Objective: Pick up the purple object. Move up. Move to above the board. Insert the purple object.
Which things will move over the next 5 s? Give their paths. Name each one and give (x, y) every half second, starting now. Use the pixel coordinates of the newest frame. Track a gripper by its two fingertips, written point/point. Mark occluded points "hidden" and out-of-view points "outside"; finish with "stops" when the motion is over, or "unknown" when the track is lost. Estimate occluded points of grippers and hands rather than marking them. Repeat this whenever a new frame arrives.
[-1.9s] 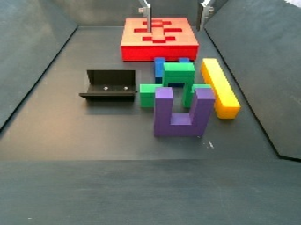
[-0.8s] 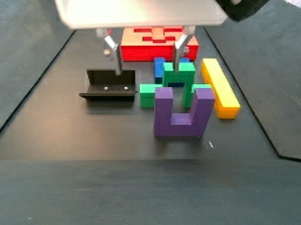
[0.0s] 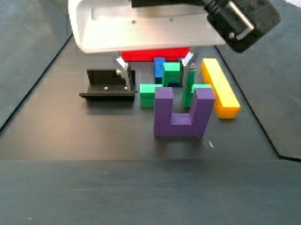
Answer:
purple U-shaped block: (182, 113) (182, 113) (180, 111) (178, 110) (178, 109) (177, 109) (179, 90) (187, 49) (194, 0) hidden hidden
gripper: (130, 87)/(179, 85) (133, 103)/(179, 101) (134, 109)/(178, 107) (144, 106)/(164, 105) (146, 106)/(166, 105) (146, 106)/(166, 105) (144, 95)/(165, 94) (146, 38)/(173, 37) outside outside outside

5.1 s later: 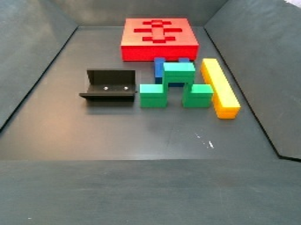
purple U-shaped block: hidden hidden hidden (154, 0) (158, 0) (158, 1) (157, 4) (156, 6) (156, 9) (158, 11) (160, 12)
gripper: outside outside outside outside outside outside outside outside outside (142, 1)/(152, 3) (145, 0)/(155, 2)

